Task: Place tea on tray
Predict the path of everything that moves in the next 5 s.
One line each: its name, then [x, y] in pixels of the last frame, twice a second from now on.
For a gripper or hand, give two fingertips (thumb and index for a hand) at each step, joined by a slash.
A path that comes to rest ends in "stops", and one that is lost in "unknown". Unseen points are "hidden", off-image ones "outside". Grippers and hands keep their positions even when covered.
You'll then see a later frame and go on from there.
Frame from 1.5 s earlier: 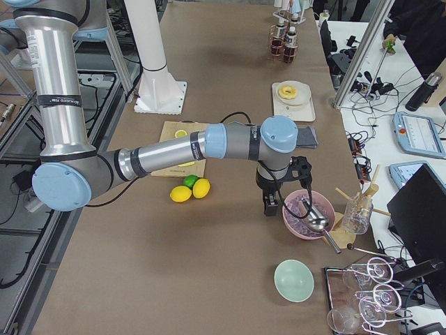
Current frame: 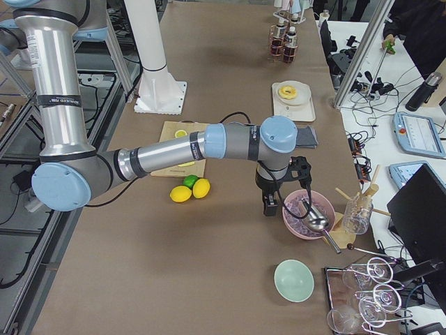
human hand: [392, 45]/[385, 49] [392, 45]/[385, 49] [392, 45]/[385, 48] [392, 45]/[385, 48] [391, 45]/[384, 48] [391, 45]/[384, 49] [394, 45]/[387, 50] [400, 47]/[395, 52] [403, 48]/[400, 54] stops
robot's left gripper: outside outside outside outside outside outside outside outside outside/[259, 0] outside outside/[264, 6]

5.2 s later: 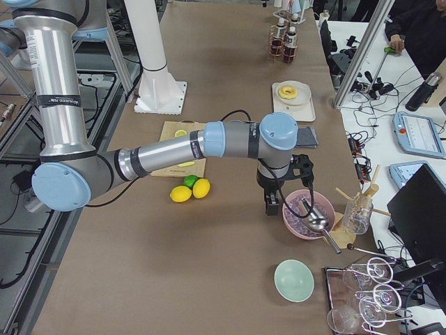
dark tea bottle with white cap: [277, 38] [277, 38] [277, 38] [277, 38] [277, 38] [277, 38] [277, 38] [277, 38] [277, 38] [278, 36] [279, 28]
robot's left gripper: [267, 3]/[264, 9] [268, 10]/[266, 15] [271, 12]/[268, 16] [275, 9]/[274, 15] [278, 13]/[277, 20] [278, 17]/[277, 25] [281, 19]/[279, 26] [281, 19]/[279, 26] [281, 21]/[280, 26] [282, 20]/[282, 23] [286, 10]/[286, 12]

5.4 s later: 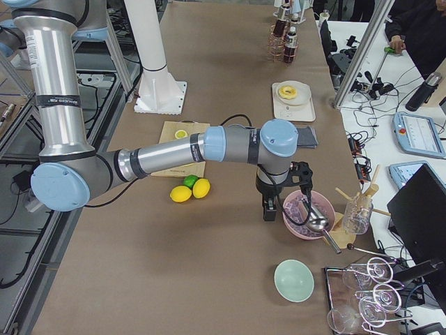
dark tea bottle with white cap: [281, 21] [275, 19] [265, 31] [255, 49] [245, 67] [241, 75] [239, 80] [238, 83] stops
robot's left gripper: [286, 1]/[286, 3] outside [269, 8]/[269, 10] [255, 30]/[256, 33] [245, 50]/[245, 53] [242, 60]/[242, 63] [239, 64]/[240, 68] [238, 66]/[238, 70] [238, 67]/[238, 70] [239, 66]/[239, 71] [242, 59]/[242, 68]

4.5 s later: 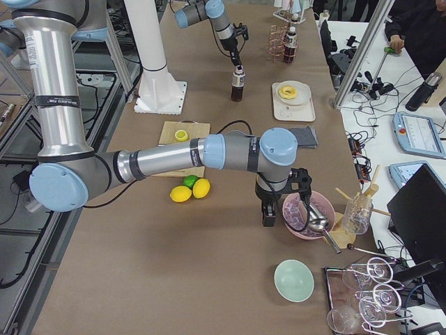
human hand: [403, 47]/[399, 53] [403, 47]/[398, 53] [403, 47]/[398, 53] [403, 47]/[398, 53] [402, 47]/[399, 53] [402, 47]/[399, 52] [400, 46]/[395, 51] [398, 46]/[391, 49] [397, 44]/[389, 46] [397, 41]/[390, 43] [397, 39]/[391, 42]
robot's left gripper: [239, 66]/[239, 71] [242, 59]/[242, 69] [253, 43]/[254, 51] [262, 38]/[263, 45] [265, 29]/[266, 36] [262, 4]/[260, 13] outside stops
robot's right gripper: [264, 197]/[266, 222] [265, 194]/[267, 220] [269, 181]/[270, 206] [272, 163]/[273, 187] [281, 135]/[281, 156] [275, 96]/[275, 113] [262, 69]/[262, 84] [250, 57]/[249, 70] [243, 56]/[243, 67] [240, 59]/[240, 70] [237, 63]/[238, 73]

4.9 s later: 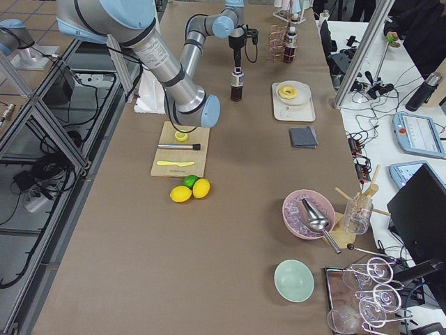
dark tea bottle with white cap: [238, 84] [238, 84] [238, 84] [238, 84] [238, 84] [238, 84] [238, 84] [238, 84] [245, 82] [258, 78] [273, 81]
robot's right gripper: [237, 62]/[238, 72] [236, 66]/[237, 74] [237, 66]/[238, 73] [239, 67]/[239, 73] [238, 67]/[239, 74] [238, 67]/[238, 73] [239, 67]/[239, 72] [238, 68]/[239, 72] [240, 66]/[240, 70] [256, 56]/[256, 61] [285, 62]/[286, 66]

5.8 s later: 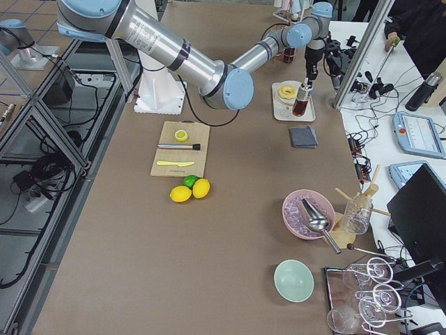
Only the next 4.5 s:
robot's right gripper: [308, 81]/[309, 85] [303, 83]/[304, 87] [302, 83]/[304, 87] [301, 80]/[304, 89] [305, 69]/[308, 81] [293, 90]/[298, 102] [278, 149]/[286, 164] [264, 194]/[274, 216] [255, 206]/[262, 230] [254, 207]/[261, 231]

